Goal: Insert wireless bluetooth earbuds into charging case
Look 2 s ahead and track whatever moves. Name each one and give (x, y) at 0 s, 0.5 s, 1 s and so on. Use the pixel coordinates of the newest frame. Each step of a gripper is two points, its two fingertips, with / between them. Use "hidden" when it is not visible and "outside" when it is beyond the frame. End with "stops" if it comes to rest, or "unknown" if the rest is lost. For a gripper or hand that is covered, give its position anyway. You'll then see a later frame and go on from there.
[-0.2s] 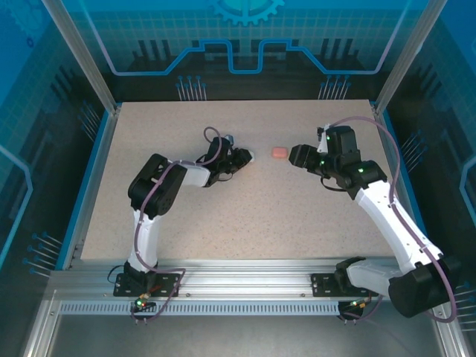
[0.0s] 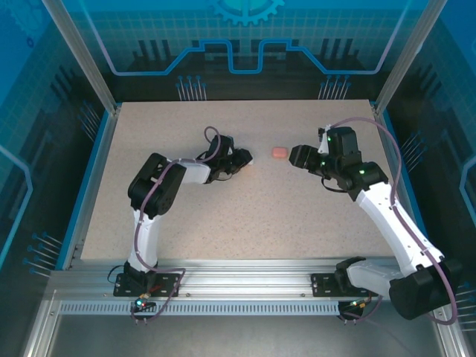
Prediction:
robot's left gripper: (247, 159)/(252, 155) (220, 170)/(238, 156) (164, 156)/(191, 152) (158, 171)/(185, 173) (153, 161)/(179, 161)
robot's right gripper: (295, 152)/(310, 159) (295, 150)/(319, 161) (320, 161)/(348, 168) (318, 172)/(345, 174) (312, 167)/(338, 167)

